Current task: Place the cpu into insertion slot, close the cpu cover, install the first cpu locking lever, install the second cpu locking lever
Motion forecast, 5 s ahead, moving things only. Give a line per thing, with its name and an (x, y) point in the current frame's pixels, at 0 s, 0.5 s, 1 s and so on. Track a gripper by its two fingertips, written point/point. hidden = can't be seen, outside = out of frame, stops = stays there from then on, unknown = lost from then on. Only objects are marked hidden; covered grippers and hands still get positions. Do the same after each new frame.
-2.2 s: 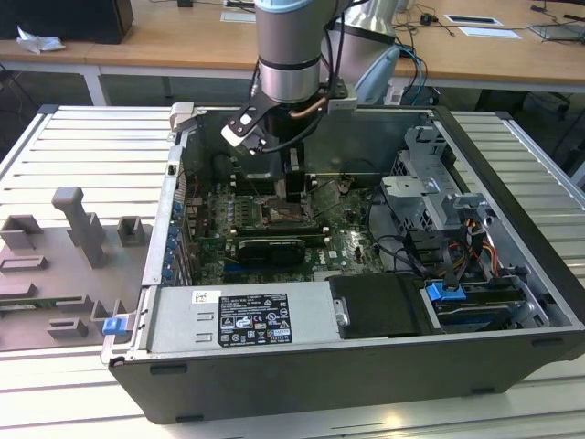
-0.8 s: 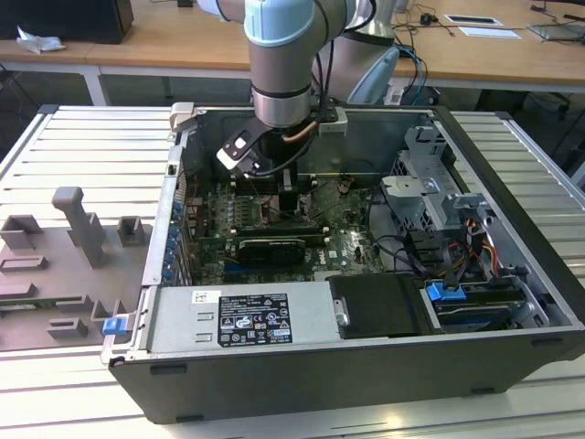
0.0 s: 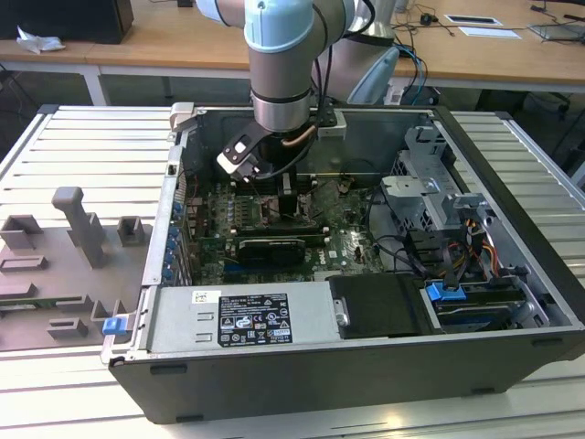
gripper: (288, 232)/(286, 213) (288, 232)/(286, 212) (288, 233)/(285, 211) (288, 232)/(286, 213) (288, 233)/(286, 211) (289, 231)/(286, 209) (289, 229)/(286, 206) (289, 227)/(286, 205) (288, 217)/(287, 213) stops

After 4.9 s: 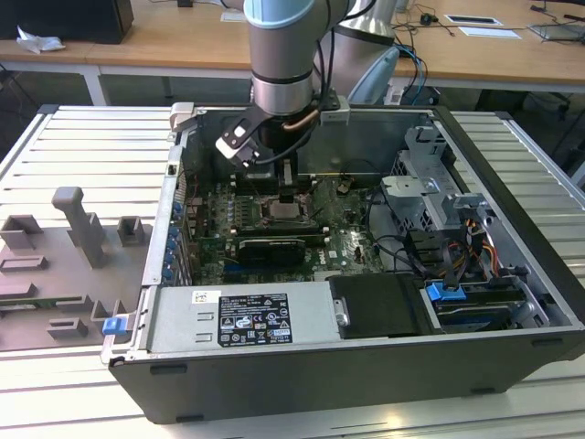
gripper: (288, 213)/(288, 213) (288, 212)/(288, 212) (288, 211)/(288, 211) (288, 209)/(288, 208) (288, 208)/(288, 208) (288, 207)/(288, 207) (288, 205)/(288, 204) (288, 203)/(288, 203) (288, 202)/(288, 202) stops

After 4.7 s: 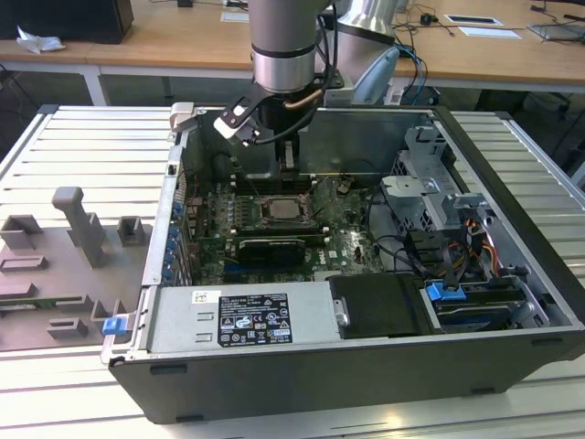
gripper: (288, 200)/(288, 200) (289, 197)/(289, 197) (292, 197)/(292, 197) (296, 196)/(295, 196) (299, 196)/(299, 195) (300, 193)/(300, 193) (305, 192)/(305, 192) (308, 189)/(308, 189) (317, 189)/(317, 189) (323, 189)/(323, 188) (326, 189)/(325, 189)

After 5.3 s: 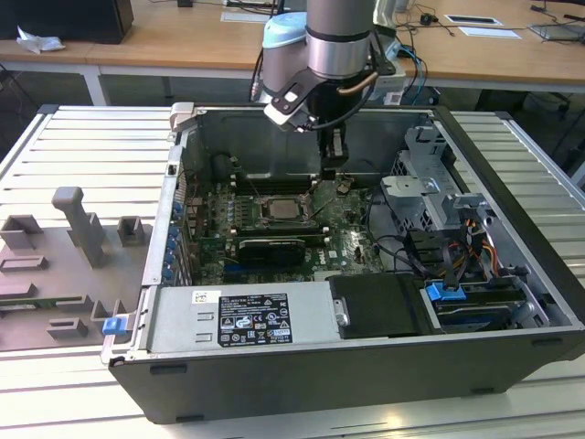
gripper: (329, 190)/(329, 190) (335, 192)/(335, 191) (339, 192)/(339, 192) (344, 193)/(344, 193) (344, 197)/(344, 197) (341, 198)/(341, 198) (338, 199)/(338, 198) (337, 199)/(337, 198) stops

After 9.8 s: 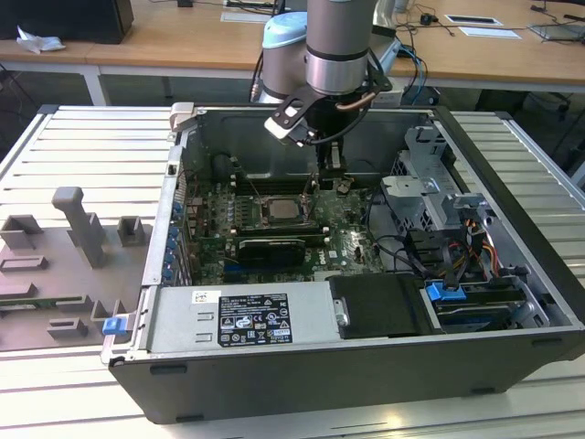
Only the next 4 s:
metal CPU socket cover: (309, 195) (308, 195) (308, 195) (307, 195) (307, 195) (306, 195) (305, 195) (292, 203) (284, 209)
gripper: (326, 199)/(326, 199) (325, 199)/(325, 199) (325, 199)/(325, 199) (324, 199)/(324, 199) (322, 199)/(322, 199) (320, 199)/(320, 199) (318, 199)/(318, 199) (316, 200)/(316, 199) (312, 200)/(312, 200)

